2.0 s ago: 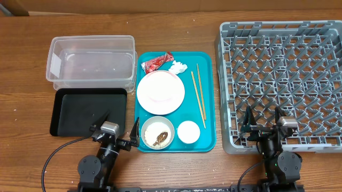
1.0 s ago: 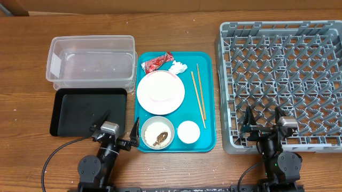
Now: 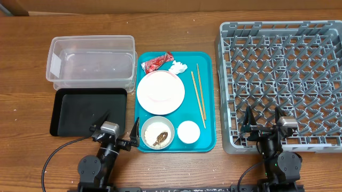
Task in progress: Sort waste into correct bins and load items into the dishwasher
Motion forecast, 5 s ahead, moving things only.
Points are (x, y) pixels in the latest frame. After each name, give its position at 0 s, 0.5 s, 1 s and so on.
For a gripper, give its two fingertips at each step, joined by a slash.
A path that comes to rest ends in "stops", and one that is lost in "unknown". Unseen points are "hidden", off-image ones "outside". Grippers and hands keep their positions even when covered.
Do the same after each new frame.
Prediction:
white cup: (189, 132) (189, 132) (189, 132) (189, 132) (189, 132) (189, 132) (187, 119) (185, 107) (183, 98) (199, 95) (214, 92)
robot's left gripper: (111, 111)/(138, 118) (111, 111)/(138, 118) (120, 113)/(144, 121) (127, 117)/(149, 127) (138, 103)/(161, 105) (166, 123)/(190, 130) (180, 126)/(181, 127) (169, 103)/(169, 103) (176, 98)/(176, 98) (177, 99)/(177, 99) (180, 101)/(182, 100)
robot's right gripper: (249, 107)/(276, 107) (249, 107)/(276, 107) (246, 108)/(274, 107) (227, 119)/(250, 108) (231, 105)/(254, 100) (228, 93)/(251, 94) (230, 91)/(254, 95) (227, 94)/(249, 97) (196, 108)/(202, 95) (187, 113)/(188, 100) (186, 112)/(188, 101)

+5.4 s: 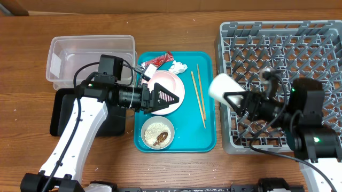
white cup: (227, 90) (250, 116) (251, 116) hidden hidden (251, 116) stops
grey bowl: (158, 133) (158, 133) (158, 133) (158, 133) (158, 133) (158, 133) (158, 133) (158, 131) (155, 124) (135, 120) (120, 114)
white rice: (157, 134) (157, 134) (157, 134) (157, 134) (157, 134) (157, 134) (157, 134) (157, 134) hidden (127, 120) (120, 119)
brown food scrap: (161, 138) (161, 138) (161, 138) (161, 138) (161, 138) (161, 138) (161, 138) (161, 138) hidden (129, 125) (119, 125)
robot's left gripper: (169, 105)/(179, 100) (155, 102)/(174, 102) (149, 109)/(173, 110) (130, 114)/(158, 113) (113, 115)/(144, 111) (121, 132)/(146, 129) (145, 122)/(161, 122) (169, 127)/(180, 131) (173, 128)/(174, 128) (165, 126)/(165, 126) (116, 104)/(116, 104)
robot's right gripper: (226, 96)/(237, 96) (248, 117)/(265, 124) (234, 104)/(258, 110) (205, 103)/(226, 102) (180, 119)/(197, 115) (195, 102)/(214, 103) (202, 96)/(225, 97) (201, 96)/(225, 97) (201, 96)/(225, 97) (202, 98)/(225, 98) (202, 99)/(226, 100)

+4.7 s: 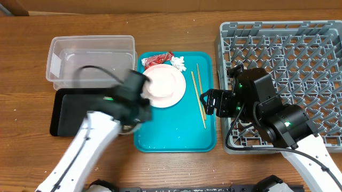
grey bowl: (127, 118) (115, 111) (102, 103) (98, 101) (102, 103) (111, 101) (122, 93) (139, 106) (157, 119) (164, 125) (164, 125)
white rice: (127, 120) (115, 118) (103, 116) (96, 116) (94, 115) stops
brown food scrap: (129, 125) (113, 125) (96, 125) (90, 127) stops
robot's left gripper: (144, 115)/(144, 115) (110, 101)/(110, 101) (102, 98)/(102, 98) (96, 98)/(96, 98) (102, 102)/(102, 102) (105, 98)/(105, 98) (138, 95)/(138, 95) (175, 124)/(176, 125) (167, 94)/(189, 100) (157, 53)/(178, 56) (177, 60)/(188, 64)
robot's right gripper: (202, 98)/(226, 99) (202, 99)/(226, 99) (202, 99)/(226, 100) (203, 100)/(227, 101) (202, 100)/(227, 102) (202, 100)/(227, 102) (210, 93)/(235, 97) (218, 92)/(244, 99) (217, 91)/(244, 99) (218, 94)/(244, 101) (215, 95)/(242, 103)

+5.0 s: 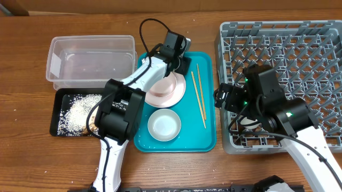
red wrapper: hidden (158, 59) (158, 59) (158, 59) hidden hidden (106, 66) (104, 61) stops
robot's left gripper: (176, 61)/(189, 65) (177, 57)/(177, 57) (112, 55)/(129, 51) (160, 39)/(178, 46) (169, 55)/(171, 56) (157, 43)/(157, 43) (116, 51)/(122, 51) (98, 60)/(127, 58) (65, 97)/(103, 90) (56, 113)/(96, 103) (58, 110)/(97, 101)
robot's right gripper: (215, 95)/(242, 102) (214, 96)/(241, 104) (215, 96)/(241, 104) (215, 96)/(241, 104) (215, 96)/(241, 104) (214, 96)/(241, 103) (214, 95)/(241, 103) (214, 97)/(241, 104) (204, 104)/(229, 104) (203, 103)/(229, 102) (208, 108)/(235, 107)

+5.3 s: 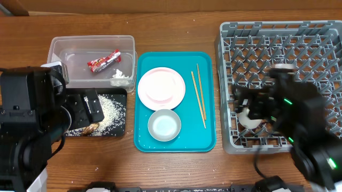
robot's left gripper: (60, 108)/(99, 98) (62, 105)/(100, 96) (64, 103)/(102, 94) (66, 101)/(103, 92) stops
robot's right gripper: (236, 85)/(267, 85) (269, 99)/(303, 101) (260, 108)/(291, 108) (256, 106)/(286, 106) (256, 106)/(286, 105) (257, 102)/(289, 100) (262, 73)/(297, 71) (247, 68)/(278, 67) (244, 68)/(274, 67) (283, 84)/(327, 74) (261, 107)/(295, 103)

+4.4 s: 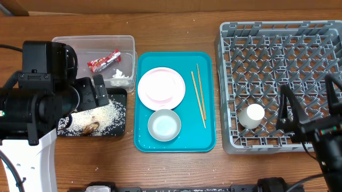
robot's left gripper: (67, 100)/(104, 90) (67, 99)/(104, 90) (54, 62)/(95, 55) (77, 91)/(112, 92) (94, 109)/(122, 109) (98, 113)/(125, 113) stops
robot's right gripper: (283, 83)/(327, 73) (265, 98)/(301, 93) (254, 138)/(286, 137) (254, 138)/(286, 137) (254, 138)/(286, 137) (254, 138)/(286, 137) (250, 121)/(281, 115) (227, 109)/(249, 101) (187, 110)/(210, 103) (176, 118)/(198, 112) (180, 124)/(189, 122)

